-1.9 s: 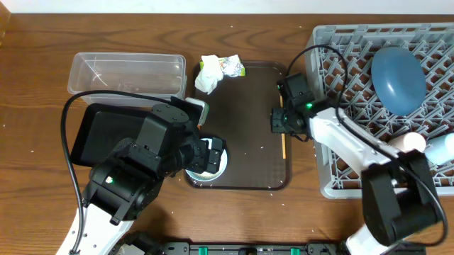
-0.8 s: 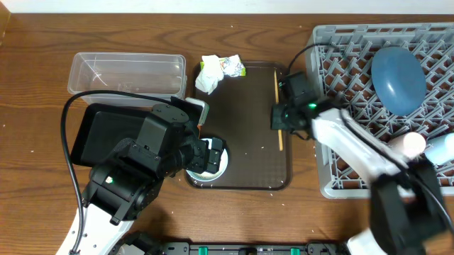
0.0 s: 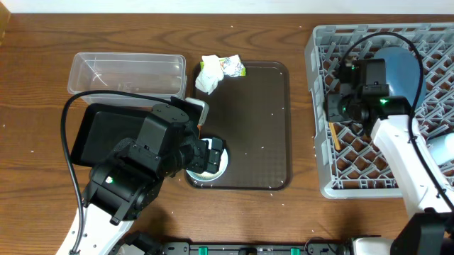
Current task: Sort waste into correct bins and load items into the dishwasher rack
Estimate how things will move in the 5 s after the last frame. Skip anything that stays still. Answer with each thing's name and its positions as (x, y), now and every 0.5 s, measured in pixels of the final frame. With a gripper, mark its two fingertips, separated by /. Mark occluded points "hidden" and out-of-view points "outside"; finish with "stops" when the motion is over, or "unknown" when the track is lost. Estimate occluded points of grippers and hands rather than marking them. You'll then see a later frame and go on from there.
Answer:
robot's left gripper: (186, 133)/(224, 143) (186, 133)/(224, 143) (188, 129)/(226, 139) (205, 73)/(243, 81) (226, 65)/(257, 72) (237, 79)/(244, 81) (241, 80)/(242, 81) (229, 55)/(255, 64) (238, 65)/(258, 72) (241, 69)/(254, 74) (246, 75)/(248, 76)
robot's right gripper: (324, 105)/(339, 104) (275, 108)/(295, 103) (275, 108)/(298, 103) (297, 105)/(331, 99) (303, 116)/(338, 113) (303, 117)/(338, 114) (302, 119)/(336, 117) (302, 119)/(336, 117) (303, 122)/(336, 119) (302, 124)/(334, 122) (302, 125)/(334, 123)

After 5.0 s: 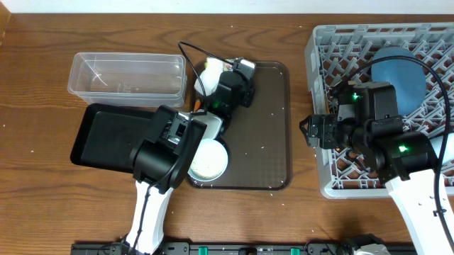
yellow-green foil wrapper: (228, 67) (237, 69) hidden hidden (145, 86) (145, 86) (145, 86) (145, 86) (145, 86) (146, 83) (146, 82)
crumpled white napkin: (210, 77) (216, 90) (190, 110) (191, 110) hidden hidden (195, 110) (193, 95) hidden (158, 91) (158, 91)
robot's left gripper: (246, 75)/(248, 76) (250, 73)/(251, 73) (170, 61)/(171, 61) (149, 62)/(158, 62) (171, 91)/(193, 98) (190, 107)/(209, 117) (197, 112)/(205, 116) (198, 96)/(198, 97) (153, 82)/(166, 86) (195, 104)/(214, 114) (195, 122)/(207, 126)

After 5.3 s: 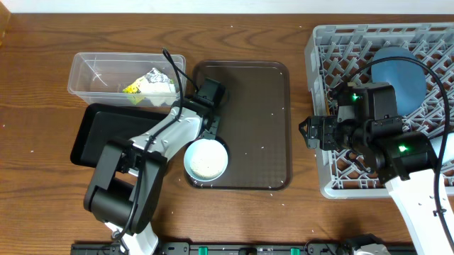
robot's left gripper: (193, 125)/(204, 128) (201, 126)/(211, 128) (208, 110)/(215, 111) (168, 120)/(176, 120) (122, 147)/(131, 141) (124, 157)/(131, 146) (155, 143)/(172, 136) (174, 159)/(193, 159) (171, 166)/(190, 166) (171, 166)/(190, 166) (180, 163)/(199, 165)
robot's right gripper: (301, 127)/(334, 125) (301, 127)/(334, 125) (301, 127)/(334, 125) (302, 130)/(335, 128) (301, 128)/(334, 126) (301, 129)/(335, 127) (288, 126)/(318, 122) (263, 135)/(287, 132) (229, 144)/(246, 141) (221, 156)/(235, 154) (236, 144)/(252, 143)

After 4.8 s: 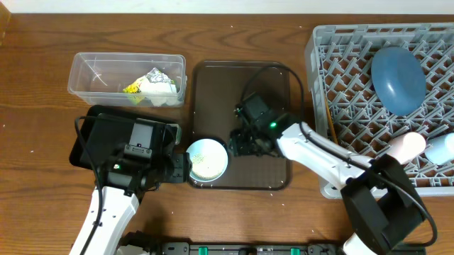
small light blue bowl: (206, 159) (206, 159) (206, 159) (210, 156) (214, 152) (207, 147) (159, 133) (145, 129) (138, 132) stops
white rice: (206, 161) hidden hidden hidden hidden hidden hidden (133, 149) (128, 150) stops
robot's left gripper: (171, 165)/(191, 165) (202, 163)/(220, 170) (222, 168)/(234, 177) (229, 167)/(230, 168) (232, 163)/(233, 164) (228, 155)/(228, 155) (174, 125)/(175, 125) (148, 120)/(148, 120) (137, 128)/(137, 128) stops
robot's right gripper: (230, 147)/(244, 146) (267, 117)/(287, 119) (294, 112)/(317, 117) (294, 116)/(318, 120) (296, 117)/(321, 122) (297, 118)/(323, 123) stops

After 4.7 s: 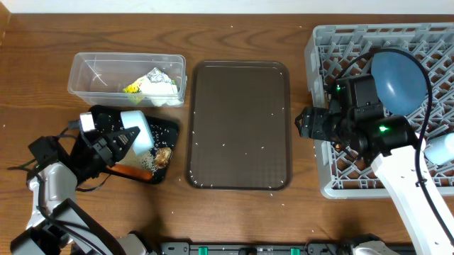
small light blue bowl: (138, 132) (139, 132) (141, 133) (142, 133) (141, 132) (141, 131) (138, 124) (136, 120) (134, 118) (134, 120) (160, 106)
robot's left gripper: (138, 129)/(138, 129) (139, 129)/(139, 129) (142, 129)/(142, 129) (143, 130)/(143, 130) (142, 133)/(143, 133) (143, 130)/(143, 130) (140, 124)/(140, 124) (135, 116)/(135, 116) (138, 118)/(138, 118) (132, 113)/(132, 113) (153, 103)/(153, 103)

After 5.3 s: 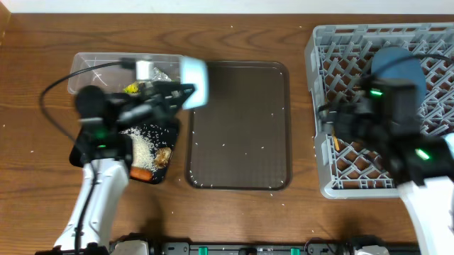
small light blue bowl: (194, 83) (289, 78) (336, 82) (336, 92) (329, 95) (327, 94) (328, 96) stops
robot's left gripper: (202, 84)/(202, 84) (295, 75)/(295, 75) (349, 82)/(350, 81) (341, 82)/(347, 78) (313, 71)/(324, 59) (270, 57)/(279, 45) (192, 76)/(220, 67) (105, 125)/(151, 118) (97, 128)/(144, 120) stops
robot's right gripper: (326, 109)/(356, 117) (391, 122)/(425, 149) (388, 127)/(423, 154) (385, 128)/(419, 156) (385, 129)/(419, 155) (364, 120)/(398, 134) (331, 125)/(363, 119) (326, 134)/(361, 118) (326, 135)/(359, 121) (326, 138)/(369, 111) (315, 152)/(354, 133)

